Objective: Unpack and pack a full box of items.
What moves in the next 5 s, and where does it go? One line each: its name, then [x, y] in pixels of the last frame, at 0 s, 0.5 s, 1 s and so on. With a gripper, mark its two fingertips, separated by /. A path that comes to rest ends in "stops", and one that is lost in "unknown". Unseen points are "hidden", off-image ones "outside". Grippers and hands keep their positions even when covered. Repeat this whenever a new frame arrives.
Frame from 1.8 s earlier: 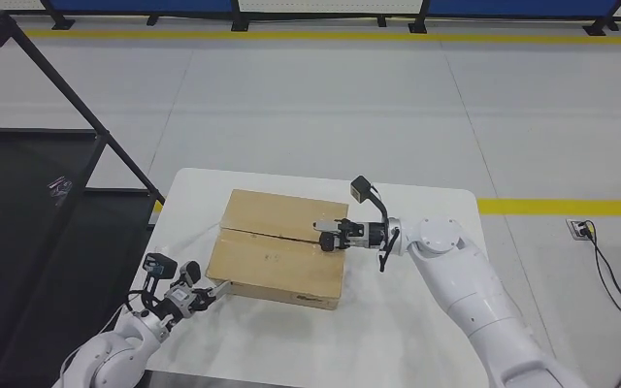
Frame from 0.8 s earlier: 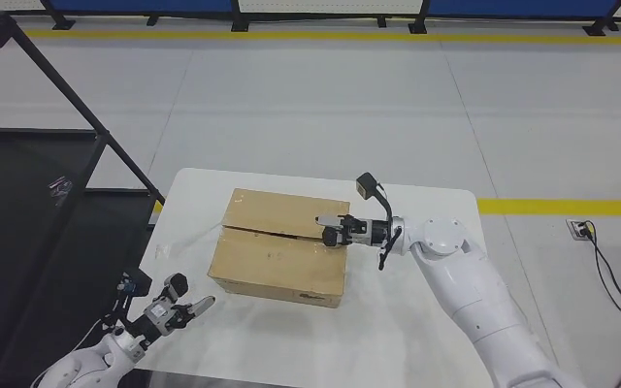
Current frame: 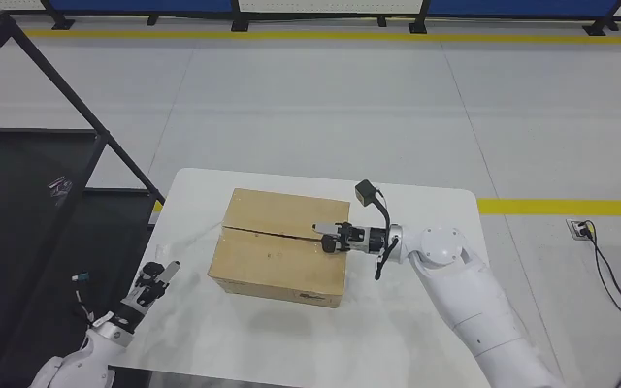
clear tape strip: [189, 240] [189, 240] [190, 239] [192, 238] [193, 234] [194, 235] [195, 233] [194, 227] [189, 217] [183, 212] [184, 210]
robot's left gripper: [157, 267]/[177, 263] [176, 275]/[188, 267] [185, 263]/[180, 234] [201, 253]/[187, 219] [195, 236]/[171, 203] [195, 242]/[174, 208] [206, 240]/[185, 207] [191, 222]/[162, 193] [171, 209]/[140, 183] [150, 202]/[112, 177] [149, 194]/[111, 170]

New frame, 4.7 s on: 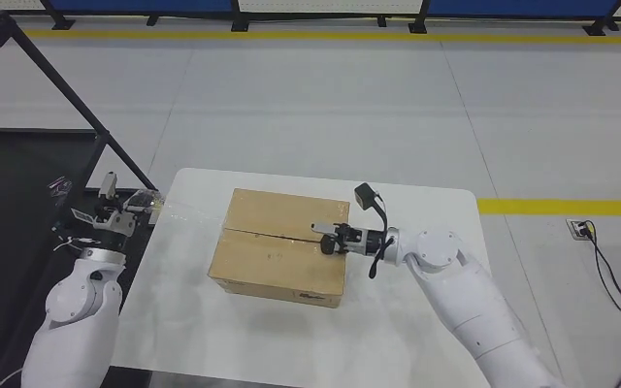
clear tape strip: [181, 211] [186, 209] [202, 205] [223, 207] [241, 208] [253, 216] [264, 224] [271, 229] [276, 232] stops
robot's left gripper: [148, 199]/[109, 173] [156, 190]/[121, 168] [189, 186]/[166, 170] [238, 193]/[234, 178] [263, 197]/[267, 184] [278, 209]/[289, 199] [295, 220]/[311, 213] [305, 224]/[325, 218] [316, 226]/[339, 220] [313, 215]/[330, 212] [177, 206]/[154, 204]
robot's right gripper: [314, 225]/[324, 242] [315, 224]/[324, 240] [332, 224]/[335, 239] [345, 227]/[344, 242] [351, 229]/[349, 244] [354, 230]/[351, 245] [359, 233]/[355, 248] [362, 235]/[357, 250] [367, 237]/[360, 252] [371, 234]/[363, 249] [383, 220]/[370, 233]

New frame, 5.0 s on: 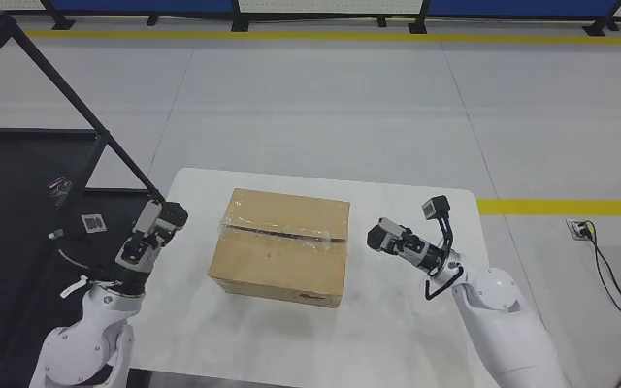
robot's left gripper: [177, 206]/[154, 204] [148, 242]/[126, 234] [151, 244]/[128, 236] [155, 244]/[133, 237] [165, 247]/[146, 240] [174, 251]/[158, 244] [169, 254]/[152, 245] [159, 257]/[139, 247] [165, 256]/[147, 243] [167, 255]/[150, 243] [175, 255]/[159, 243]
robot's right gripper: [383, 220]/[370, 233] [320, 228]/[326, 235] [285, 222]/[314, 232] [300, 222]/[332, 232] [312, 223]/[339, 239] [296, 214]/[314, 236] [258, 207]/[284, 231] [212, 205]/[248, 230] [212, 191]/[246, 218] [236, 193]/[269, 214] [292, 209]/[320, 233]

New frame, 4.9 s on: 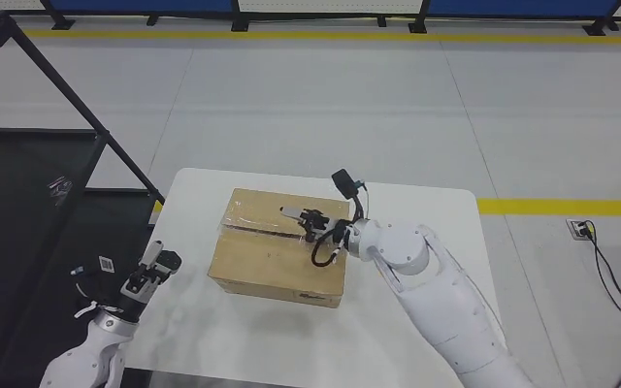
robot's left gripper: [173, 255]/[157, 243] [177, 255]/[163, 243] [178, 255]/[166, 242] [164, 259]/[151, 242] [174, 257]/[166, 239] [172, 258]/[162, 239] [175, 259]/[166, 239] [173, 258]/[163, 239] [173, 258]/[164, 239] [179, 258]/[171, 238] [181, 257]/[174, 238]
robot's right gripper: [282, 208]/[310, 230] [311, 212]/[336, 240] [318, 208]/[334, 230] [327, 206]/[337, 229] [252, 224]/[261, 227] [231, 225]/[231, 225] [228, 226]/[228, 226] [239, 231]/[239, 231] [252, 232]/[253, 233] [263, 236]/[263, 236] [265, 235]/[265, 235]

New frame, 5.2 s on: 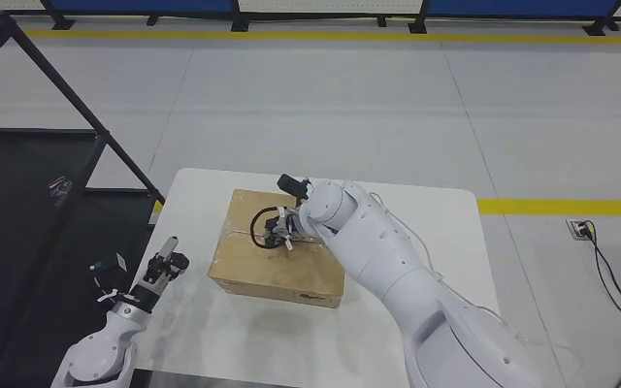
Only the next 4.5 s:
brown cardboard box: [280, 247] [280, 247] [280, 247] [280, 247] [281, 247] [289, 248] [295, 249] [298, 249] stops
clear tape strip: [276, 236] [276, 236] [276, 236] [276, 236] [278, 237] [284, 239] [289, 240] [292, 240] stops
robot's left gripper: [180, 257]/[173, 238] [181, 257]/[174, 237] [183, 257]/[177, 237] [184, 257]/[179, 237] [184, 257]/[178, 237] [187, 256]/[182, 237] [187, 256]/[182, 236] [189, 253]/[185, 233] [195, 248]/[193, 227] [191, 243]/[187, 221]
robot's right gripper: [265, 235]/[265, 236] [270, 233]/[270, 233] [270, 235]/[270, 235] [281, 238]/[281, 238] [300, 239]/[301, 239] [312, 238]/[312, 238] [331, 236]/[332, 237] [345, 235]/[345, 236] [371, 238]/[371, 238] [385, 220]/[385, 221]

